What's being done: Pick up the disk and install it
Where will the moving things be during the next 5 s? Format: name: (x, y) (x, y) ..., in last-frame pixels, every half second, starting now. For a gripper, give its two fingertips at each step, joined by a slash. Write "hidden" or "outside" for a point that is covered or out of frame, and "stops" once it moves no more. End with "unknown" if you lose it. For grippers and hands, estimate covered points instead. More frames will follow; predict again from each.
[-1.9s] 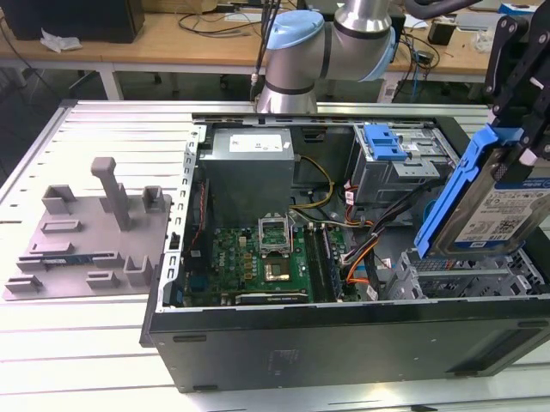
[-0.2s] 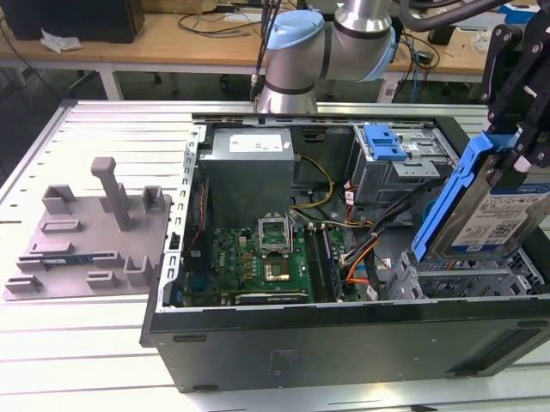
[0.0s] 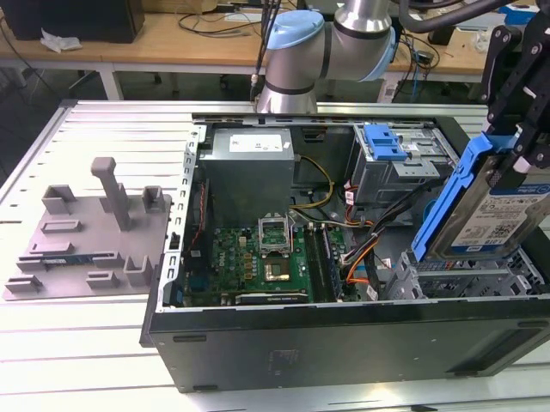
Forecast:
hard disk in blue caddy: (493, 203) (492, 203) (491, 205) (490, 207) (489, 209) (488, 210) (487, 213) (485, 217) (483, 221) (481, 225) (479, 229)
gripper: (482, 163)/(498, 185) (481, 165)/(497, 186) (480, 167)/(496, 188) (479, 169)/(494, 190) (478, 171)/(494, 192) (478, 173)/(493, 195) (477, 175)/(492, 197) (476, 177)/(491, 199) (473, 184)/(487, 206) (471, 188)/(485, 210) (470, 193)/(484, 215)

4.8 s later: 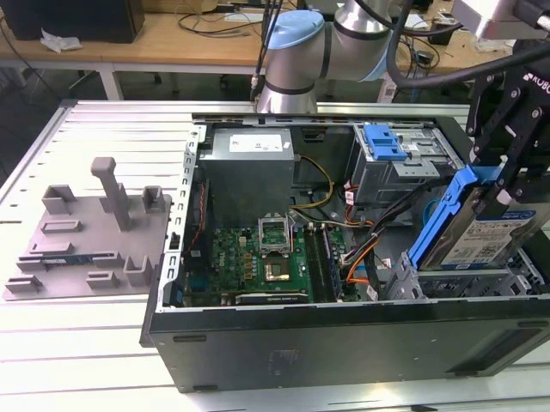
hard disk in blue caddy: (480, 227) (478, 230) (476, 233) (474, 236) (473, 237) (466, 247) (447, 273) (443, 278) stops
gripper: (470, 191)/(484, 213) (469, 195)/(483, 218) (469, 200)/(483, 223) (469, 203)/(483, 226) (469, 203)/(482, 226) (469, 203)/(482, 226) (467, 198)/(484, 228) (467, 197)/(484, 227) (467, 197)/(484, 227) (467, 197)/(484, 227) (471, 188)/(488, 218)

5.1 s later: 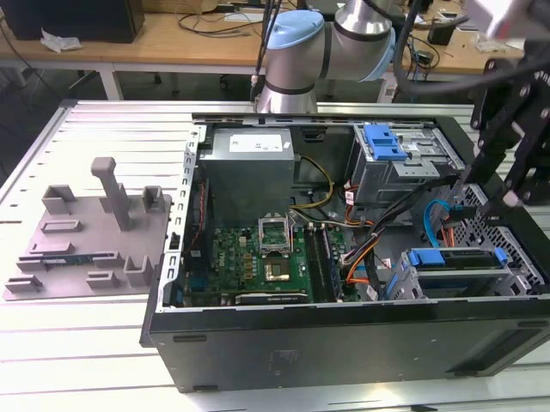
gripper: (474, 179)/(492, 209) (470, 158)/(487, 185) (473, 151)/(491, 175) (492, 154)/(513, 176) (506, 147)/(526, 167) (507, 148)/(528, 167) (515, 156)/(537, 174) (520, 158)/(543, 176) (518, 162)/(540, 180) (511, 170)/(530, 187) (505, 178)/(519, 195)

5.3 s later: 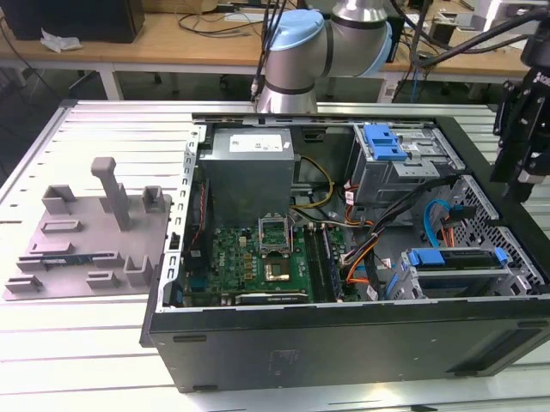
gripper: (500, 181)/(513, 199) (485, 185)/(497, 202) (482, 191)/(495, 207) (482, 198)/(489, 207) (475, 196)/(482, 205) (468, 197)/(473, 204) (465, 202)/(470, 210) (462, 204)/(468, 212) stops

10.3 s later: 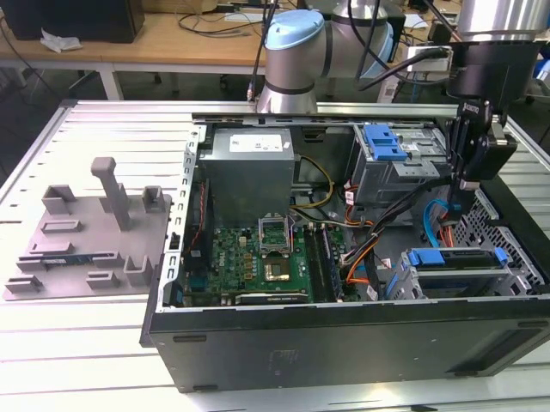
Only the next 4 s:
black power connector with orange wires: (449, 221) (452, 221) (454, 222) (456, 223) (458, 224) (459, 224) (460, 224) (462, 226) (464, 228)
gripper: (459, 206)/(461, 208) (460, 202)/(462, 205) (461, 200)/(463, 203) (468, 211)/(470, 214) (470, 216)/(472, 220) (470, 216)/(472, 219) (471, 217)/(473, 220) (473, 219)/(475, 223) (476, 224)/(478, 228)

